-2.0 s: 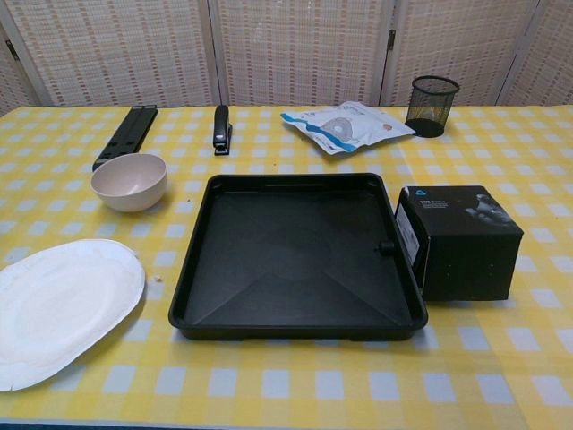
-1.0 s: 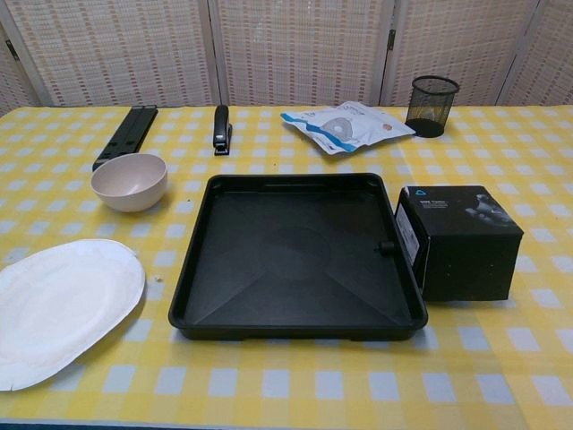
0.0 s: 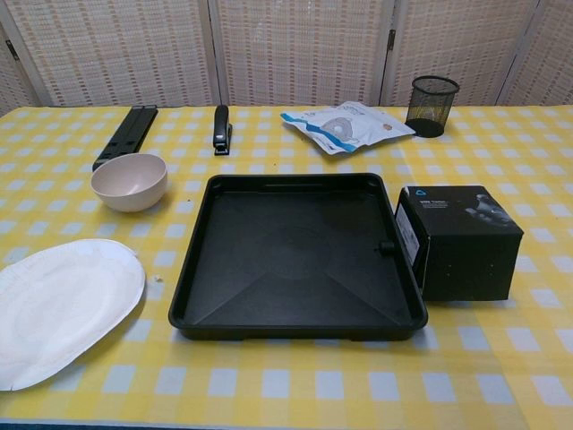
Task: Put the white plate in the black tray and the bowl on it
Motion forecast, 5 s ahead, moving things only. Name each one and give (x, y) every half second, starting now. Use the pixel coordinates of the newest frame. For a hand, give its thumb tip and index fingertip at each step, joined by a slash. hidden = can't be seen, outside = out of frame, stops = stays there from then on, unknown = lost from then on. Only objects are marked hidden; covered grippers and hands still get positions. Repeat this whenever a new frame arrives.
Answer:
white paper plate: (58, 312) (58, 312) (59, 311) (60, 309) (57, 296) (41, 268) (34, 224) (91, 191) (197, 184) (254, 211) (266, 228)
silver and black robot hand: outside outside (7, 402)/(7, 376) (17, 387)/(14, 370) (15, 359)/(8, 351) outside outside (23, 229)/(10, 227) (148, 219)/(138, 213) (215, 240)/(209, 233) (235, 262)/(235, 252)

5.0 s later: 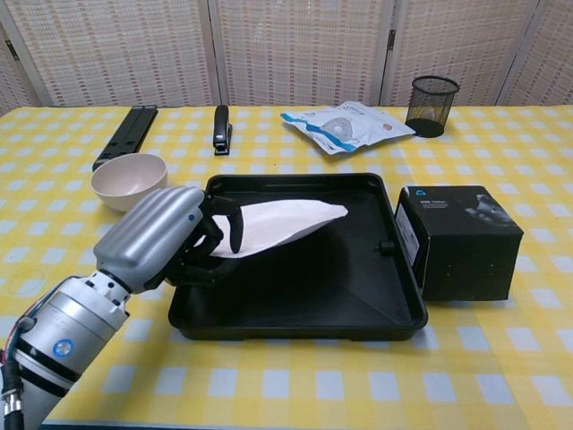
white paper plate: (266, 228) (273, 250) (276, 259) stops
beige bowl: (130, 182) (130, 182) (130, 182) (130, 182) (130, 182) (130, 182) (138, 178) (132, 162) (151, 161) (202, 175) (257, 205)
silver and black robot hand: (235, 262)/(235, 252) (247, 284)/(264, 209) (206, 271)/(226, 185) (135, 225)/(149, 183) (113, 206)/(124, 188) (124, 203)/(133, 188) (133, 206)/(127, 199) (135, 199)/(129, 193) (153, 206)/(147, 199) (197, 229)/(190, 220) (248, 260)/(242, 252)

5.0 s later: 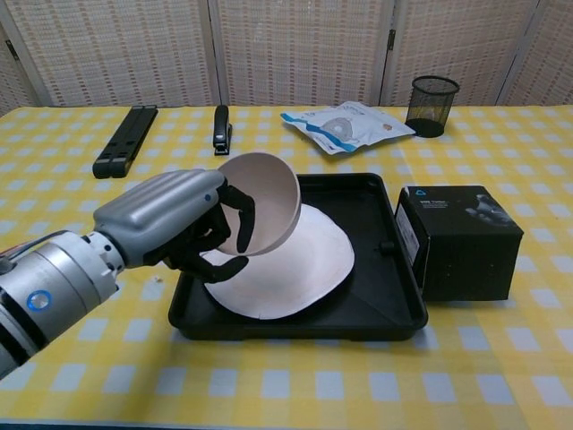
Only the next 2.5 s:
beige bowl: (256, 204) (268, 220) (276, 225) (284, 232) stops
silver and black robot hand: (247, 259)/(241, 251) (262, 269)/(257, 263) (265, 270)/(265, 260) (264, 264)/(276, 245) (165, 221)/(185, 185) outside

